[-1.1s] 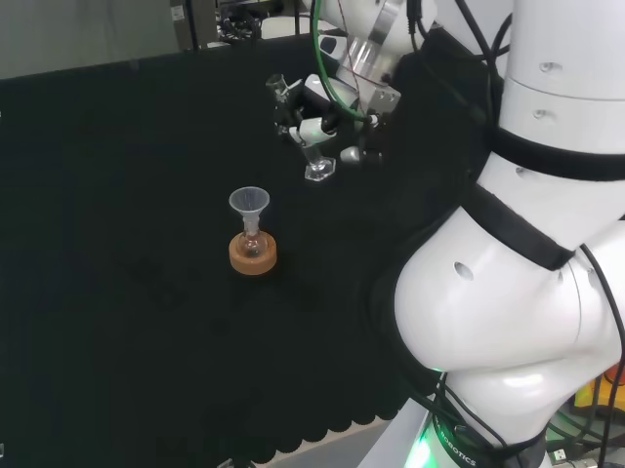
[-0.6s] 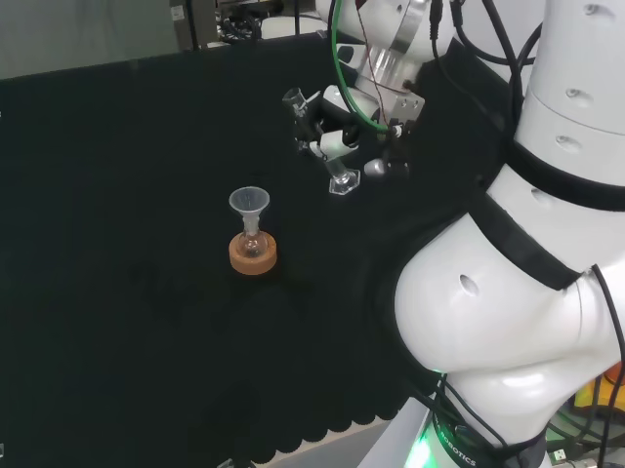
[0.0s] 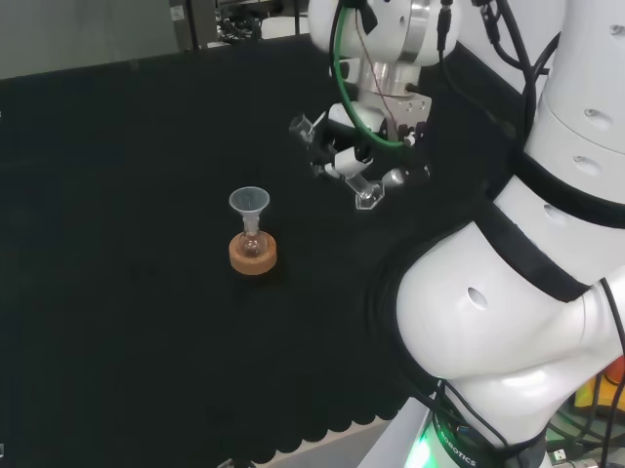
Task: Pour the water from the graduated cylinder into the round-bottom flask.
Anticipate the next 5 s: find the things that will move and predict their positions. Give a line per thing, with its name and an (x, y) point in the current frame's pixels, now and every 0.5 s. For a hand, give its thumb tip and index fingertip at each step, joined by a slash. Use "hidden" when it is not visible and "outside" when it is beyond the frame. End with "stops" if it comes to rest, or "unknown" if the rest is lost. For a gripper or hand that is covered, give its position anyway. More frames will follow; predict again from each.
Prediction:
clear graduated cylinder: (334, 160) (338, 181) (328, 183) (323, 189) (321, 188) (320, 184) (320, 181) (320, 179) (321, 176) (320, 174) (317, 172)
robot hand: (324, 169)/(313, 147) (327, 192)/(312, 172) (317, 196)/(303, 176) (313, 201)/(296, 184) (311, 202)/(292, 185) (310, 199)/(291, 183) (310, 197)/(291, 181) (311, 196)/(292, 180) (312, 195)/(292, 180) stops

